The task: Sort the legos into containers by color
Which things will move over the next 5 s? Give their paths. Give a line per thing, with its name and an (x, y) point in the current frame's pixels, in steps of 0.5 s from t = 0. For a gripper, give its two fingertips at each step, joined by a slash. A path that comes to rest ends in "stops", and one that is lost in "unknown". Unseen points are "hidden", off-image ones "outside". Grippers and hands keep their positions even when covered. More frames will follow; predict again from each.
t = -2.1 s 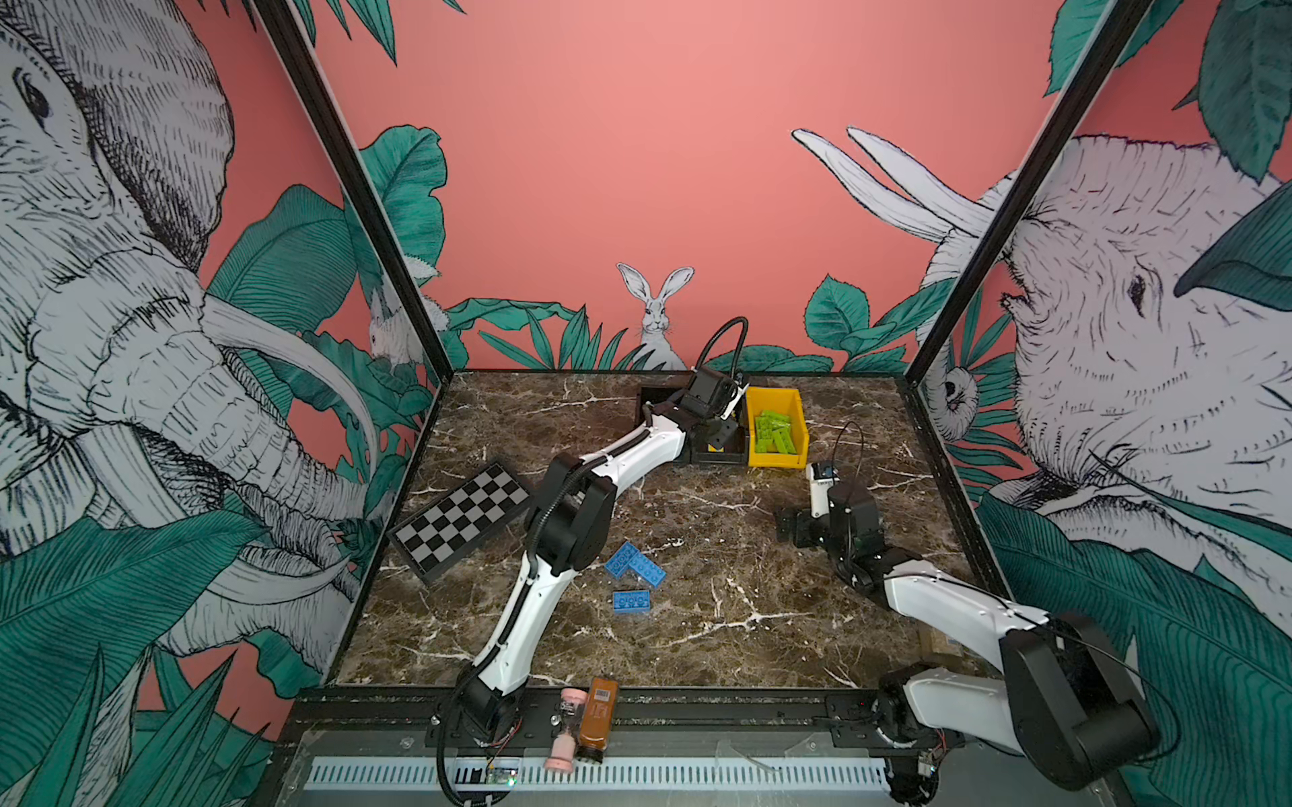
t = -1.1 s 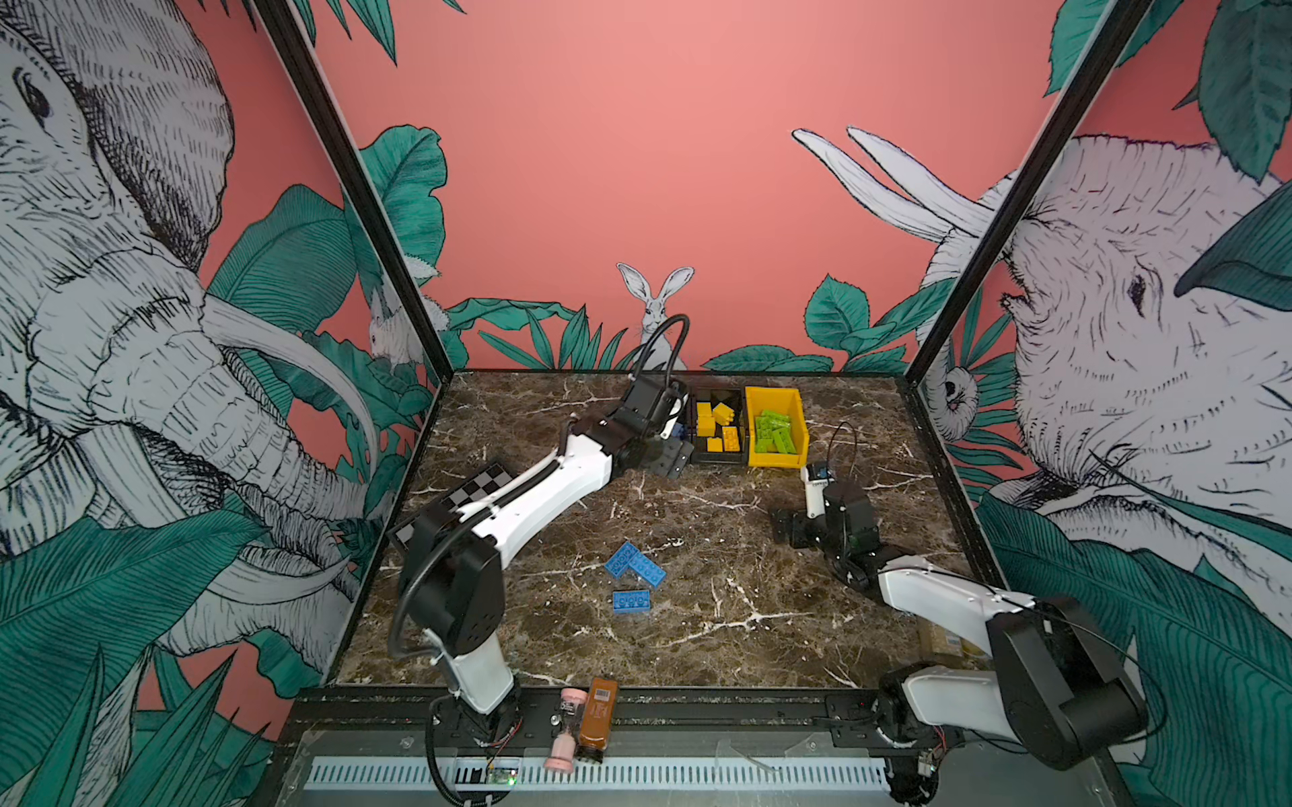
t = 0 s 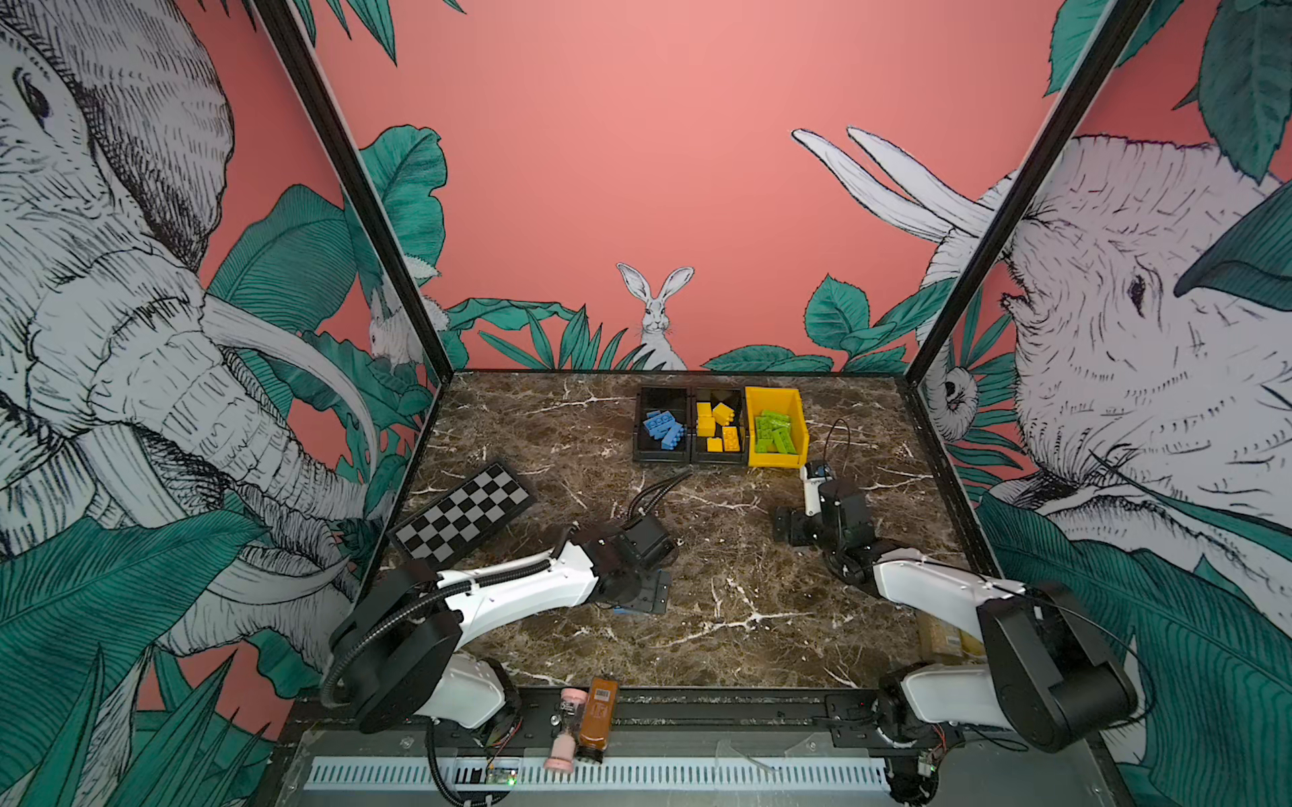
blue lego brick: (632, 601) hidden hidden hidden hidden hidden hidden hidden (664, 408) stops
robot's left gripper: (615, 588)/(662, 596) (617, 598)/(653, 604) (613, 592)/(646, 598) (633, 471)/(664, 482) (648, 399)/(675, 410) (655, 387)/(679, 399) (648, 381)/(683, 400) (618, 441)/(660, 458) (619, 548)/(666, 557) (637, 565)/(682, 570) (649, 560)/(688, 567)

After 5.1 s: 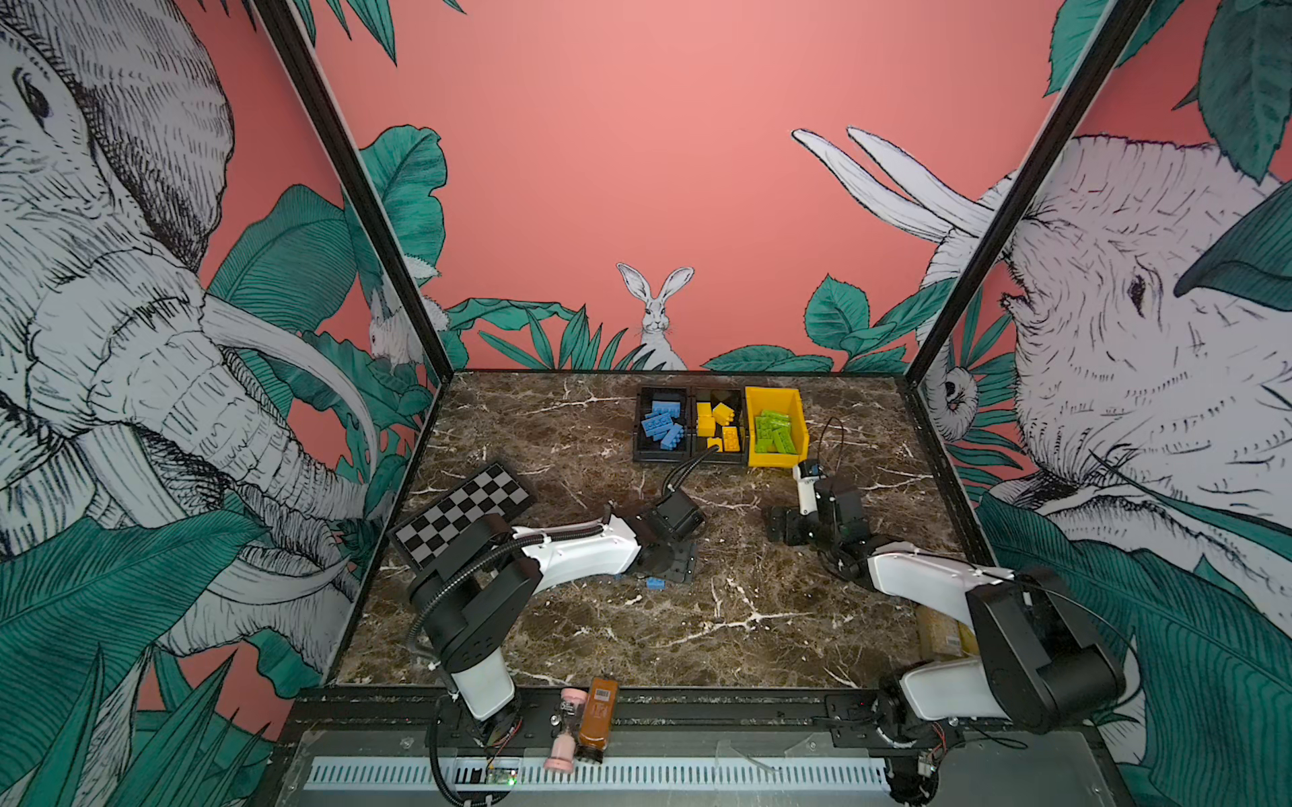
blue lego brick: (650, 573) (652, 573) (652, 573) hidden hidden hidden hidden (668, 418) stops
robot's left gripper: (652, 556)/(689, 564) (649, 560)/(669, 566) (653, 554)/(668, 558) (655, 468)/(670, 474) (656, 400)/(669, 407) (667, 391)/(679, 397) (660, 389)/(684, 403) (621, 437)/(653, 455) (607, 529)/(642, 552) (608, 536)/(642, 557) (613, 547)/(640, 564)

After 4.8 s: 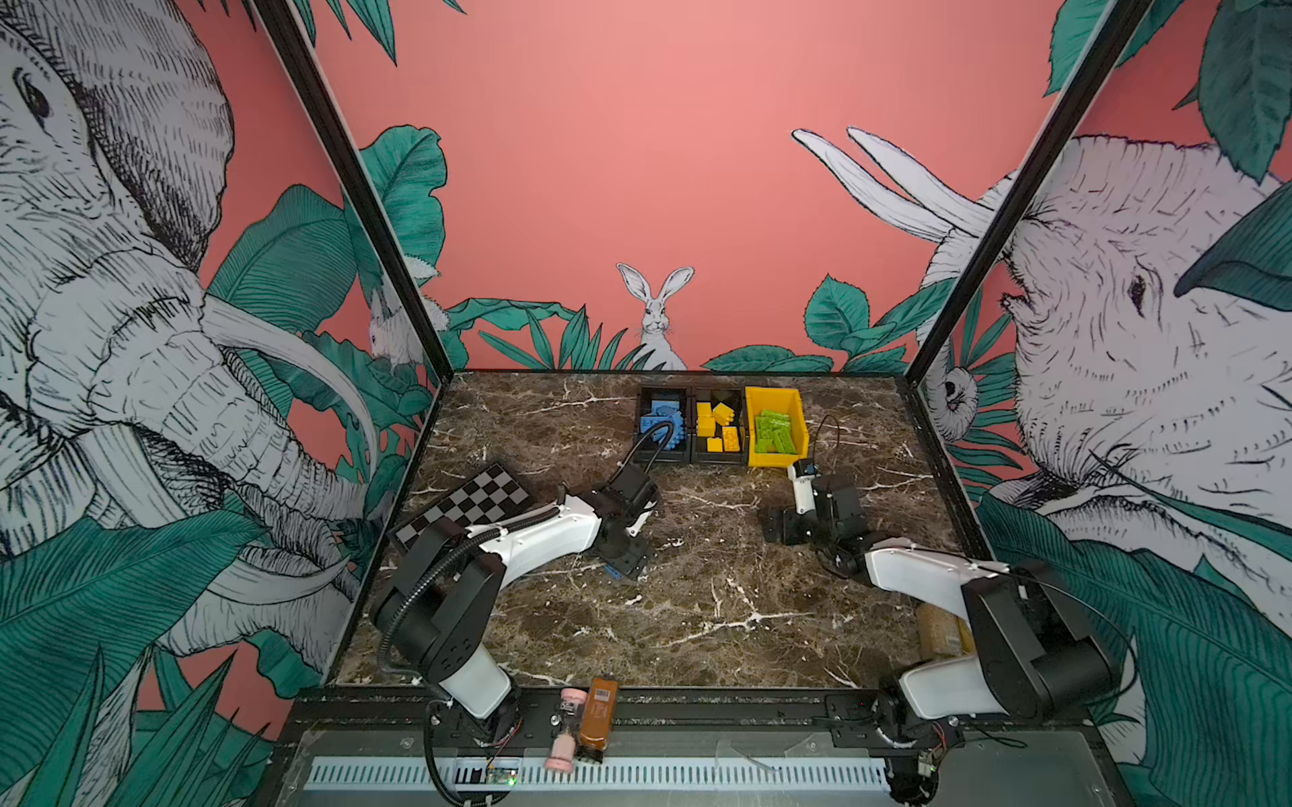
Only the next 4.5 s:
blue lego brick: (622, 559) hidden hidden hidden hidden hidden (658, 418) stops
robot's left gripper: (611, 542)/(641, 562) (618, 551)/(636, 563) (642, 498)/(654, 506) (662, 398)/(674, 404) (662, 399)/(674, 404) (649, 394)/(679, 408) (585, 418)/(629, 435) (481, 489)/(533, 487) (489, 485)/(536, 484) (496, 473)/(543, 475)
robot's right gripper: (758, 513)/(797, 510) (757, 513)/(797, 510) (757, 514)/(797, 510) (758, 513)/(797, 509) (758, 512)/(797, 508) (758, 512)/(797, 508) (772, 504)/(814, 501) (835, 482)/(885, 489) stops

